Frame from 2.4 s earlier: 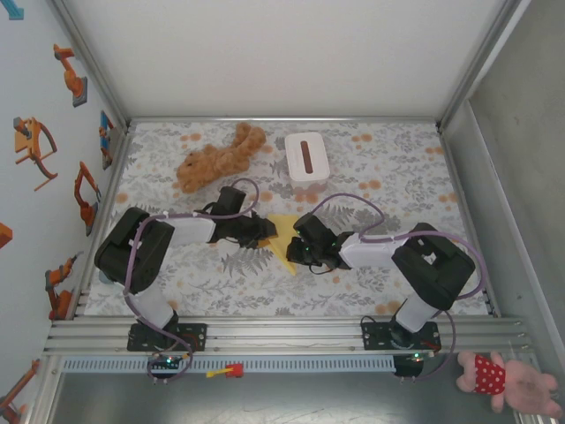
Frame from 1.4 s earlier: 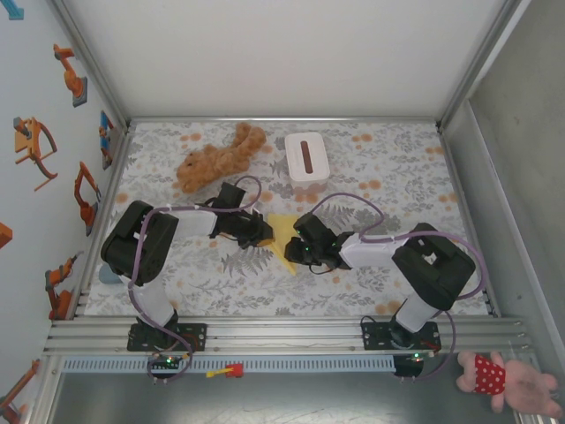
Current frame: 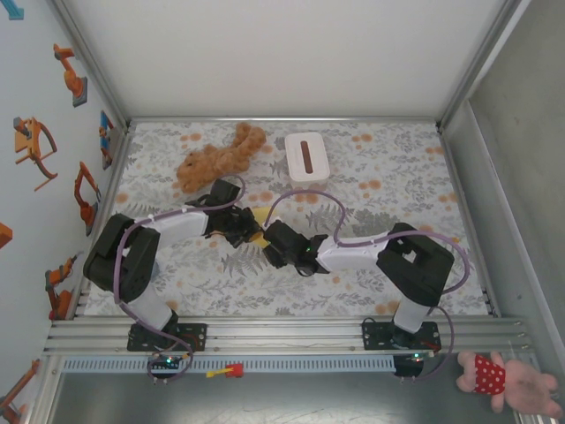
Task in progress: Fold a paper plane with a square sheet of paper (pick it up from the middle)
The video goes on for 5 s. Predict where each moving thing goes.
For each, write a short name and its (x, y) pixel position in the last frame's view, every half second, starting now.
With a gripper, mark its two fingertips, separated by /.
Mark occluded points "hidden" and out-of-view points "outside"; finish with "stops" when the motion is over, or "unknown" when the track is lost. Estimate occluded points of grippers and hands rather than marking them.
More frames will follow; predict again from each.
robot's left gripper: (260, 234)/(260, 234) (260, 234)/(260, 234) (260, 233)/(261, 232) (258, 234)/(261, 231) (236, 226)/(243, 217) (248, 236)/(255, 227) (259, 238)/(263, 233) (258, 243)/(263, 238) (258, 243)/(262, 238) (258, 243)/(263, 238) (266, 232)/(271, 228)

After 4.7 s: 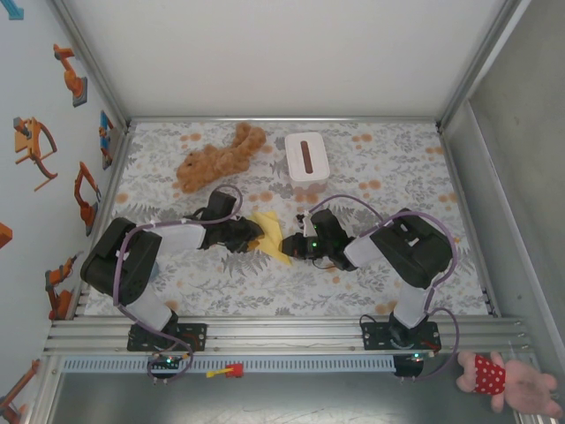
robot's left gripper: (259, 242)/(264, 237) (272, 229)/(275, 226) (277, 232)/(279, 230) (278, 232)/(280, 230) (279, 232)/(280, 230) (277, 228)/(278, 227) (277, 233)/(278, 232) stops
robot's right gripper: (279, 248)/(279, 248) (279, 248)/(279, 248) (279, 248)/(279, 248) (279, 249)/(282, 250) (282, 251)/(283, 252) (283, 251)/(283, 252) (283, 251)/(283, 252) (285, 250)/(288, 251) (290, 250)/(293, 251) (282, 246)/(284, 246) (280, 251)/(282, 251)

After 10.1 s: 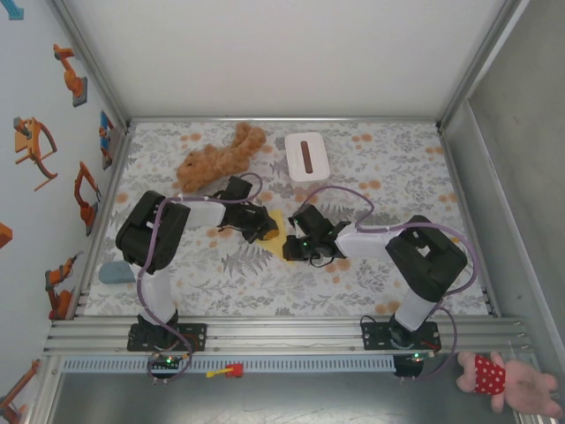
robot's left gripper: (277, 235)/(278, 234) (277, 235)/(277, 234) (277, 235)/(277, 234) (277, 235)/(277, 234) (277, 235)/(277, 234) (275, 228)/(276, 227) (278, 235)/(279, 234) (276, 236)/(277, 235) (259, 218)/(260, 217) (247, 207)/(249, 205) (226, 209)/(241, 200)
robot's right gripper: (284, 254)/(285, 254) (289, 260)/(289, 260) (296, 268)/(296, 268) (287, 250)/(287, 250) (281, 247)/(281, 247) (282, 249)/(283, 249) (283, 250)/(283, 250) (283, 250)/(283, 250) (284, 250)/(284, 250) (285, 250)/(285, 250) (283, 224)/(295, 226)

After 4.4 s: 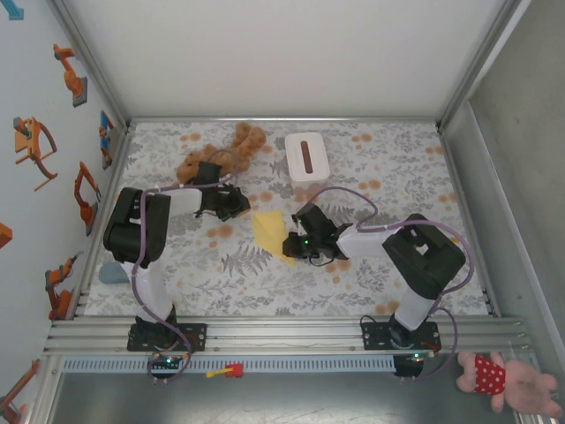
yellow folded paper: (272, 233) (273, 234) (274, 234) (267, 219) (261, 204) (255, 197) (251, 191) (254, 190) (260, 189) (259, 195) (252, 201)
robot's left gripper: (249, 209)/(250, 209) (233, 206)/(244, 200) (214, 218)/(235, 204) (221, 211)/(240, 199) (238, 209)/(254, 200) (248, 206)/(257, 202) (256, 203)/(261, 201) (258, 201)/(261, 201) (260, 202)/(261, 202) (257, 206)/(258, 206) (255, 206)/(258, 206)
robot's right gripper: (284, 251)/(284, 251) (280, 224)/(292, 226) (278, 228)/(284, 228) (276, 228)/(276, 228) (269, 199)/(269, 199) (262, 190)/(262, 190) (261, 185)/(261, 185) (264, 183)/(264, 183) (267, 184)/(267, 185) (287, 184)/(290, 188) (318, 186)/(328, 189)

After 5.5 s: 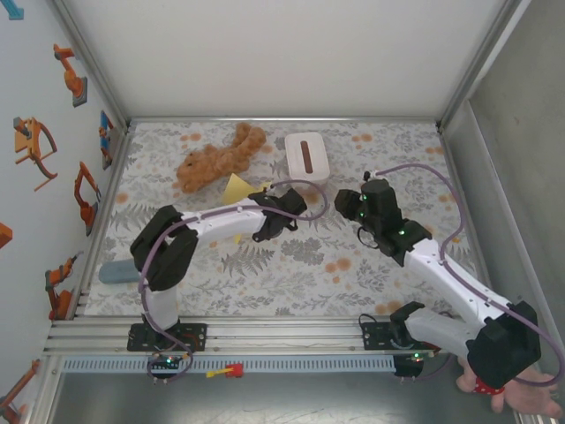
yellow folded paper: (245, 201) (256, 211) (265, 219) (272, 222) stops
robot's left gripper: (250, 217)/(252, 218) (257, 225)/(260, 227) (264, 228)/(270, 232) (285, 233)/(297, 237) (259, 231)/(273, 232) (254, 228)/(268, 227) stops
robot's right gripper: (340, 195)/(351, 199) (345, 200)/(355, 203) (345, 200)/(356, 204) (345, 203)/(356, 207) (338, 201)/(355, 209) (334, 204)/(350, 211) (313, 218)/(324, 226) (289, 234)/(296, 240) (281, 233)/(286, 238) (277, 227)/(280, 231) (281, 231)/(281, 231)

